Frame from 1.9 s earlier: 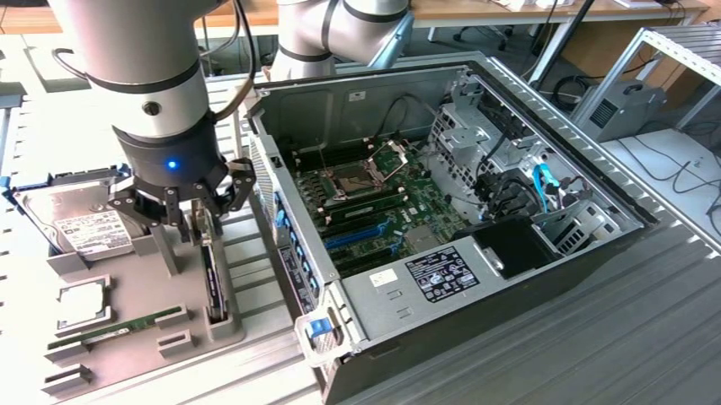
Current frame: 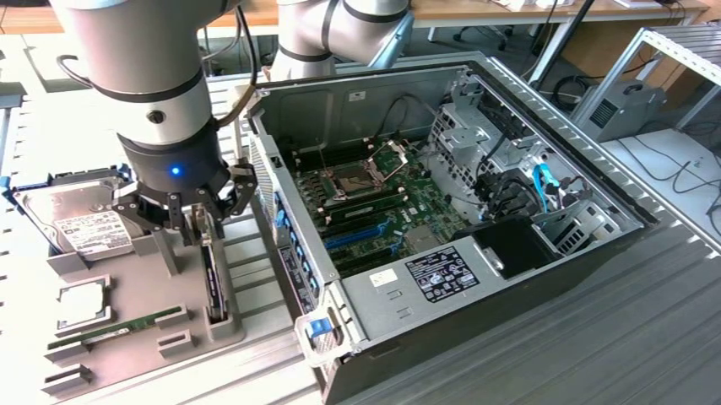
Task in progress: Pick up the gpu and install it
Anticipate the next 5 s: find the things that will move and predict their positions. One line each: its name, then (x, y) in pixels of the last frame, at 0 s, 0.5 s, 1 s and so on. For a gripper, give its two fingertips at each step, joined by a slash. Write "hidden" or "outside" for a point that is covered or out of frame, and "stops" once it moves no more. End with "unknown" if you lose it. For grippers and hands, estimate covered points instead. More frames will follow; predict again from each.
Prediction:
gripper: (221, 233)/(192, 240) (220, 234)/(191, 241) (220, 237)/(191, 243) (221, 240)/(191, 246) (221, 241)/(192, 247) (221, 243)/(192, 249) (221, 245)/(192, 251) (219, 246)/(191, 252) (220, 249)/(191, 255) stops

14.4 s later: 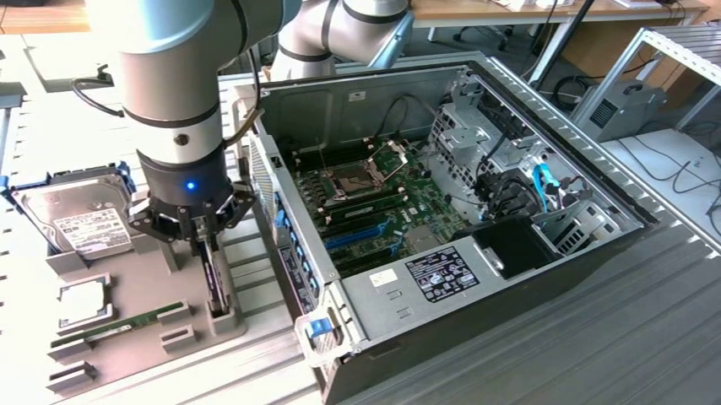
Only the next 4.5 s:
graphics card: (211, 269) (210, 267) (209, 266) (208, 265) (207, 263) (206, 261) (205, 259) (205, 257) stops
gripper: (211, 247)/(196, 250) (211, 246)/(196, 249) (210, 244)/(195, 247) (209, 242)/(195, 246) (209, 241)/(195, 244) (209, 239)/(194, 242) (208, 237)/(193, 240) (207, 235)/(193, 238) stops

